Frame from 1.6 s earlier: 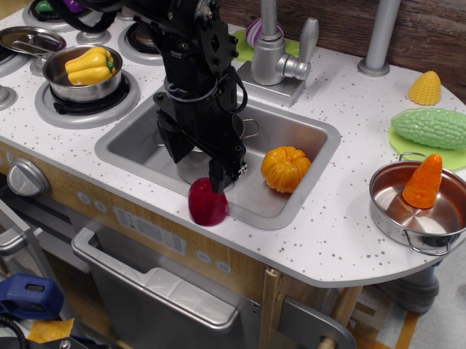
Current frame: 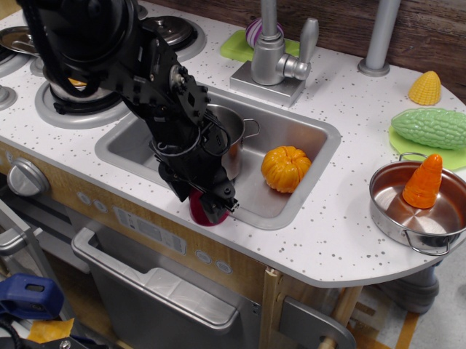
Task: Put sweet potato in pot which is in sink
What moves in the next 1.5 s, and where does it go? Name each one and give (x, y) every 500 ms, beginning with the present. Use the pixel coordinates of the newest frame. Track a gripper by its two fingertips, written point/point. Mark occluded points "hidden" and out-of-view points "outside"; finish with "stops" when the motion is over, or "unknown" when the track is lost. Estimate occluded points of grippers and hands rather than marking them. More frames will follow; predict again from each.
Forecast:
dark red sweet potato: (208, 202) (207, 188) (204, 130) (211, 124)
black robot gripper: (183, 199)/(215, 221) (181, 183)/(212, 206) (181, 124)/(206, 145) (193, 118)/(211, 138)

